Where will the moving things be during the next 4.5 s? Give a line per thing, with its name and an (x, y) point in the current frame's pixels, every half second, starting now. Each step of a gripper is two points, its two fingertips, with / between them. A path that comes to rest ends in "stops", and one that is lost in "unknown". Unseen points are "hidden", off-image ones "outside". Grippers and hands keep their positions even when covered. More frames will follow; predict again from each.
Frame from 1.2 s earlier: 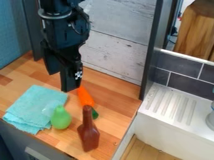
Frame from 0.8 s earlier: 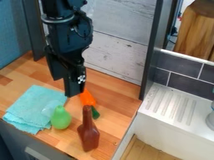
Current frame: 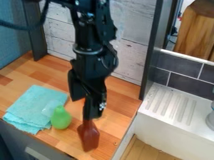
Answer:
brown sauce bottle: (88, 131) (88, 131) (87, 126) (68, 99) (34, 79) (4, 71) (0, 83) (0, 87) stops
black robot gripper: (77, 100)/(90, 119) (82, 108)/(94, 125) (82, 106)/(88, 116) (58, 78)/(63, 84) (25, 59)/(28, 64) (0, 49)/(0, 54) outside outside outside (0, 50)/(4, 63)

